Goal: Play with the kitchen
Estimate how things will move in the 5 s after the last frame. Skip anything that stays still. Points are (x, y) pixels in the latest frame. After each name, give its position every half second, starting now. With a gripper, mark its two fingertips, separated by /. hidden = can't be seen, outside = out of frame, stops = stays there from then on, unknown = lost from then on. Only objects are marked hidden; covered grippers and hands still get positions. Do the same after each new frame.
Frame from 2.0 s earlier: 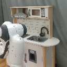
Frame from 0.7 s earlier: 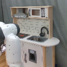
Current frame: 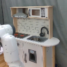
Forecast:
robot gripper: (5, 46)/(8, 47) (3, 46)/(6, 47) outside outside outside (2, 43)/(6, 44) (4, 42)/(7, 43) (4, 42)/(8, 43) (5, 41)/(9, 43) (6, 41)/(9, 42) (6, 41)/(9, 42)

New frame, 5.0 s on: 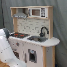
robot gripper: (6, 41)/(9, 42) (6, 41)/(9, 42) (7, 41)/(8, 42) (7, 41)/(8, 42) (7, 41)/(8, 42) (7, 40)/(8, 43) (7, 40)/(8, 43) (7, 40)/(8, 43) (7, 40)/(8, 43) (6, 41)/(8, 44) (6, 42)/(8, 45)

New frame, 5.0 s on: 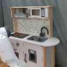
robot gripper: (6, 42)/(8, 45) (7, 42)/(9, 46) (8, 43)/(11, 46) (10, 44)/(14, 46) (13, 44)/(16, 46) (15, 44)/(18, 46) (16, 44)/(20, 45) (16, 44)/(19, 45) (16, 43)/(19, 45) stops

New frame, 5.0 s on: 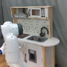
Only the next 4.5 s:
robot gripper: (16, 43)/(19, 45) (16, 43)/(19, 45) (17, 43)/(18, 45) (17, 43)/(18, 45) (17, 43)/(18, 45) (18, 43)/(17, 45) (18, 43)/(17, 46) (18, 42)/(17, 46) (17, 42)/(17, 46) (15, 42)/(15, 47)

